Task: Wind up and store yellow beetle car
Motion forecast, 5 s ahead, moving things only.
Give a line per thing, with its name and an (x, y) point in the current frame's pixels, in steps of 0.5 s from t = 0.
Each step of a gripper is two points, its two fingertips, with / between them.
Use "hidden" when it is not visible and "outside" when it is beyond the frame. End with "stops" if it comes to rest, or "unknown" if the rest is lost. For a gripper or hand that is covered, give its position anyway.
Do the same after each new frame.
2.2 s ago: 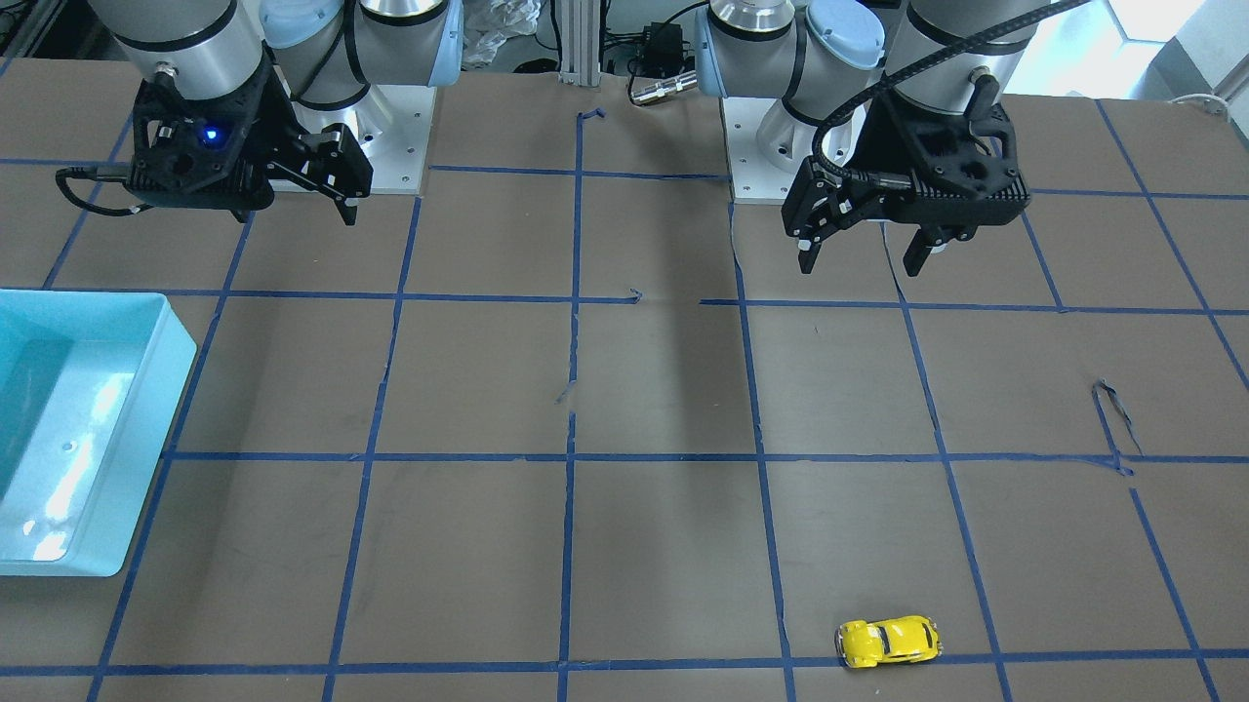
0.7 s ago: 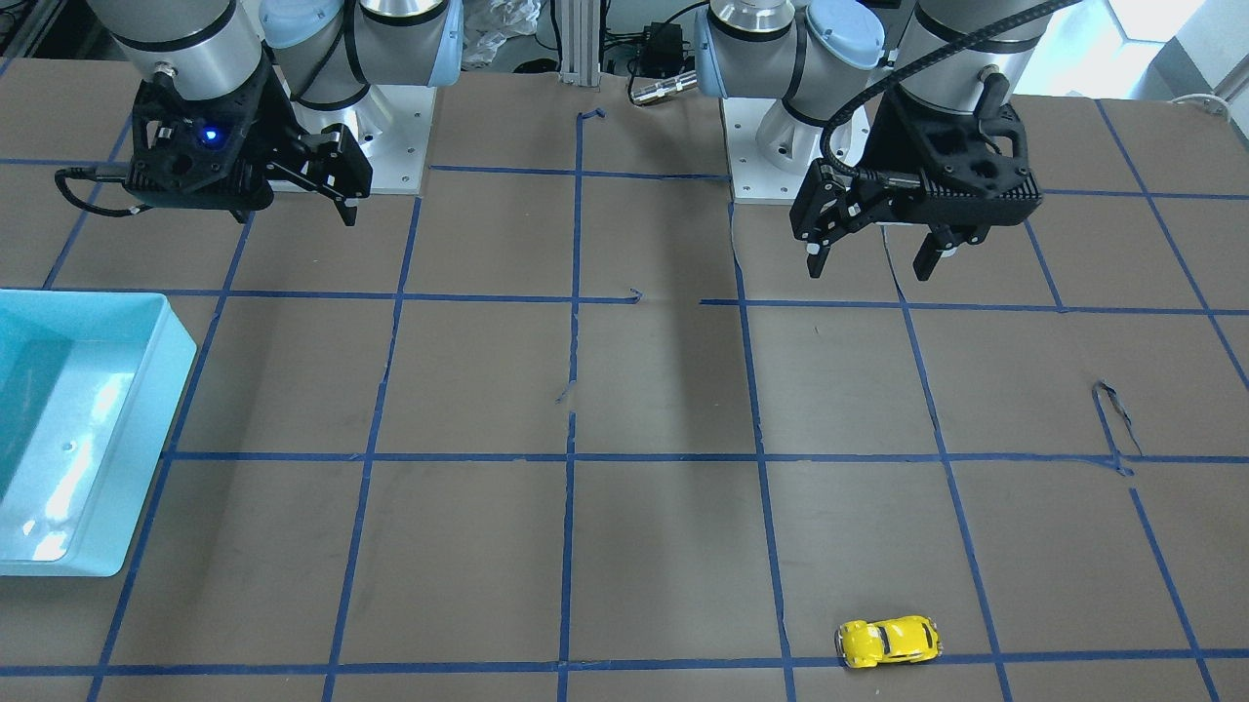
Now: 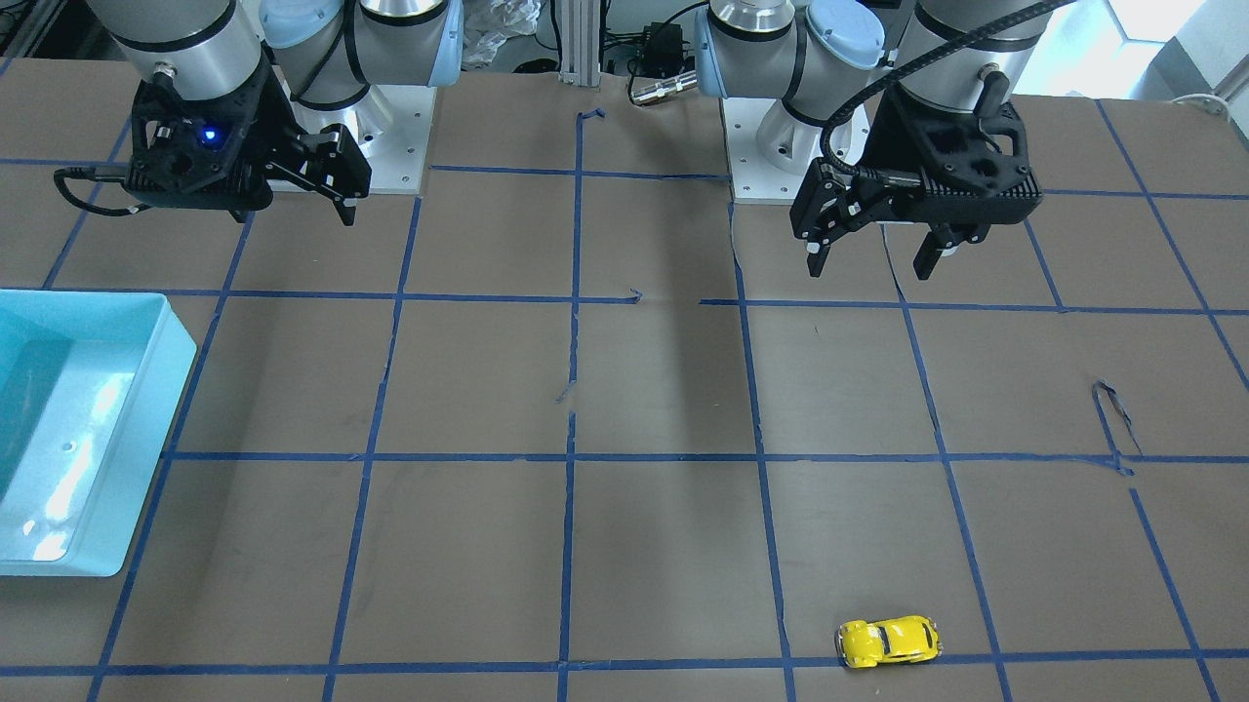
robot's left gripper: (911, 274)/(815, 271) (913, 274)/(817, 271) (912, 273)/(815, 271) (911, 272)/(814, 270) (911, 271)/(814, 270) (911, 271)/(815, 269) (911, 272)/(815, 270) (910, 277)/(815, 274) (911, 340)/(821, 337) (937, 473)/(853, 444) (945, 585)/(880, 517)

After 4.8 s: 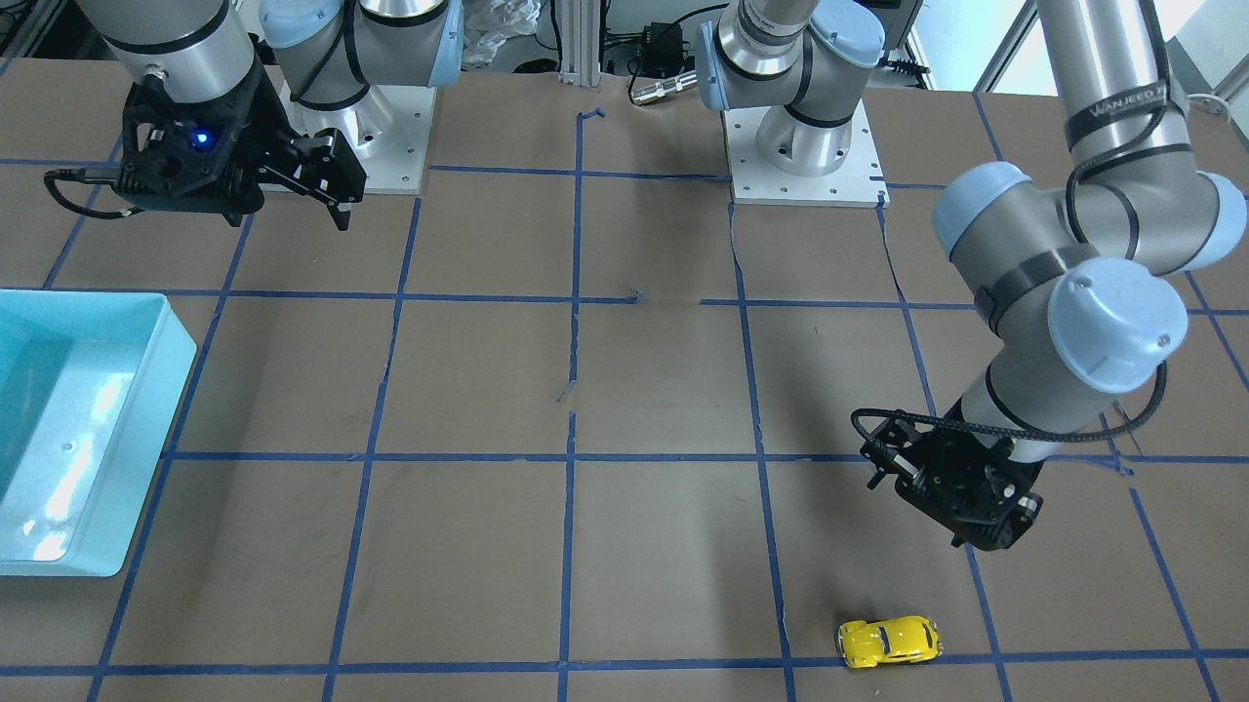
yellow beetle toy car: (888, 640) (888, 640) (888, 640) (888, 640) (889, 642) (889, 644) (890, 645) (890, 644) (894, 642) (903, 641) (916, 639)
robot's left gripper: (948, 539)/(873, 487) (938, 623)/(887, 544) (934, 676)/(895, 591) (916, 684)/(889, 599) (901, 678)/(884, 600) (898, 675)/(886, 613) (893, 662)/(886, 625) (892, 661)/(885, 624) (895, 660)/(889, 624) (902, 660)/(897, 623) (916, 659)/(910, 622)

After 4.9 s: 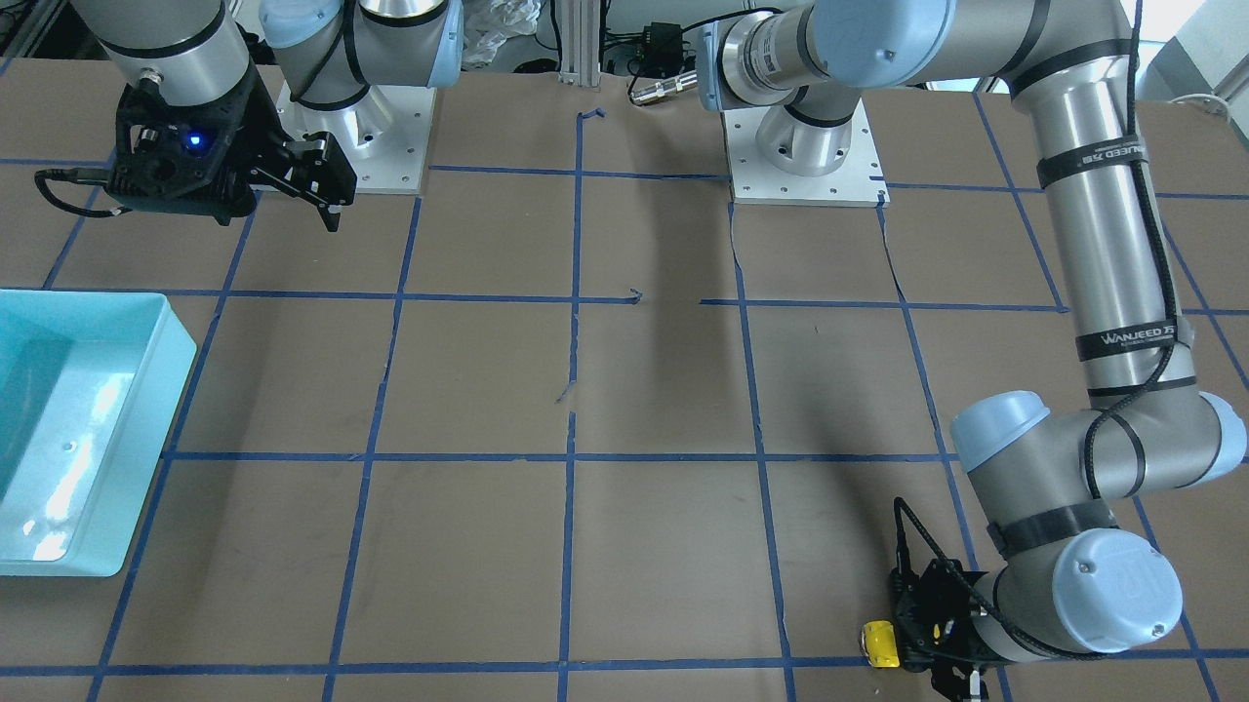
yellow beetle toy car: (913, 640) (928, 639) (942, 638) (957, 637) (975, 636) (981, 635) (945, 633) (765, 631) (584, 628) (361, 626) (280, 625)
robot's left gripper: (914, 659)/(908, 622) (933, 658)/(927, 621) (946, 657)/(940, 620) (964, 655)/(957, 619) (977, 654)/(971, 618) (987, 652)/(980, 616) (989, 656)/(981, 611) (1001, 675)/(985, 593) stops

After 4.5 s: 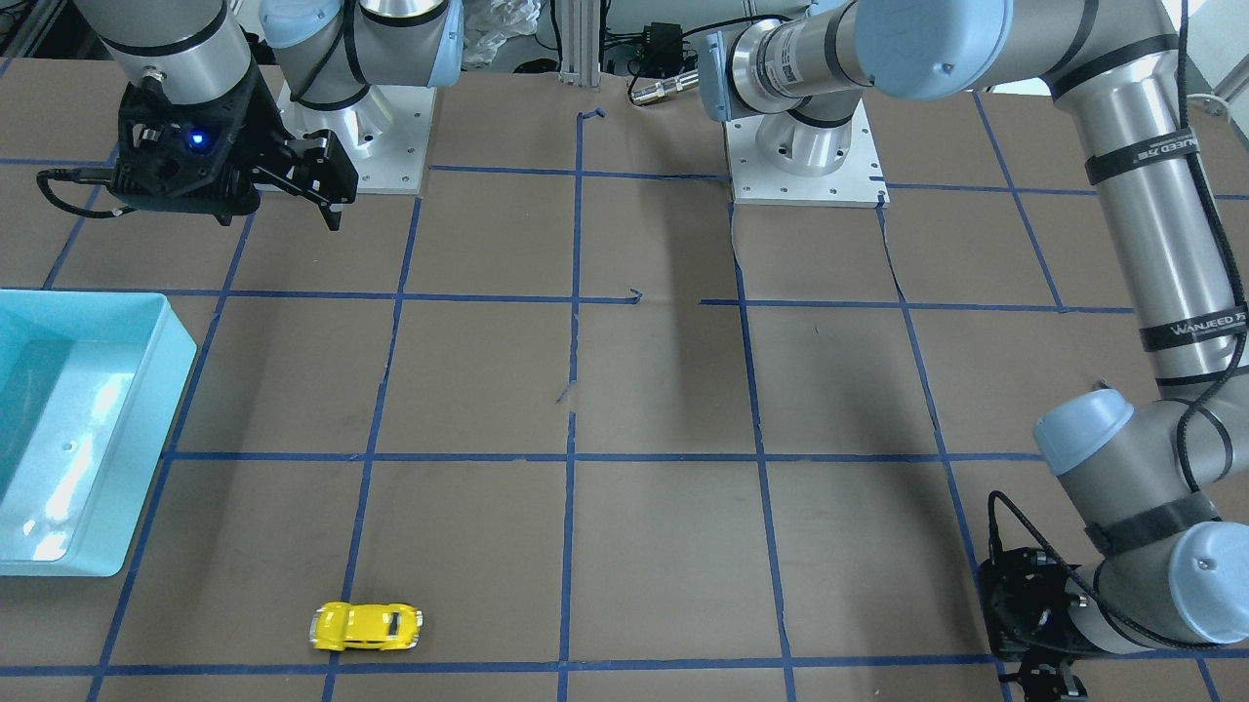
yellow beetle toy car: (365, 626) (284, 625) (203, 623) (131, 622) stops
robot's left gripper: (1003, 675)/(987, 593) (1006, 676)/(988, 593) (1020, 662)/(976, 576) (992, 586)/(909, 513) (923, 446)/(821, 410) (881, 333)/(785, 310) (863, 269)/(772, 249) (873, 263)/(781, 243) (881, 264)/(790, 245) stops
robot's right gripper: (333, 226)/(235, 223) (332, 227)/(234, 224) (313, 251)/(212, 257) (245, 314)/(144, 353) (206, 442)/(117, 510) (162, 511)/(88, 587) (146, 561)/(76, 639) (162, 574)/(103, 653) (163, 580)/(104, 660) (173, 587)/(123, 659) (166, 605)/(138, 647)

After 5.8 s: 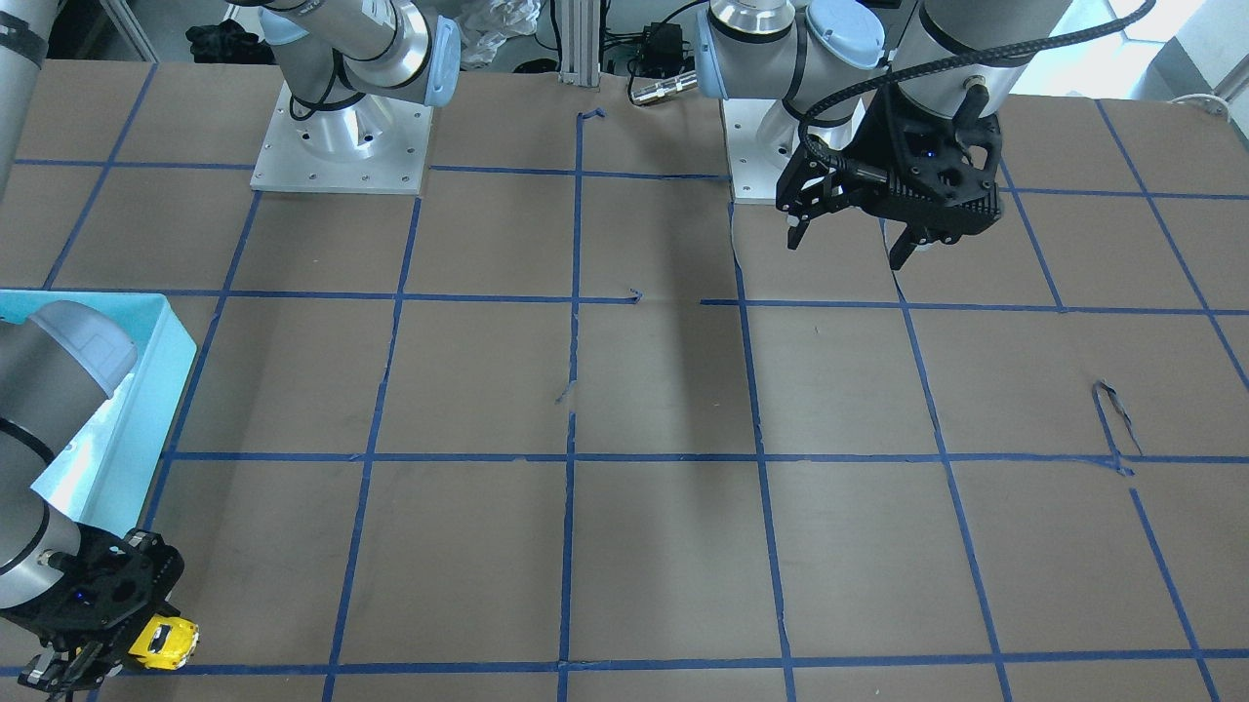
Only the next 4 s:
yellow beetle toy car: (141, 636) (87, 547) (34, 459) (17, 409) (53, 419) (59, 425) (65, 431) stops
robot's right gripper: (167, 586)/(135, 636) (65, 461)/(33, 509) outside (43, 391)/(24, 431) (75, 407)/(57, 444) (69, 390)/(32, 457) (31, 323)/outside (107, 266)/(6, 294) (211, 243)/(114, 241)

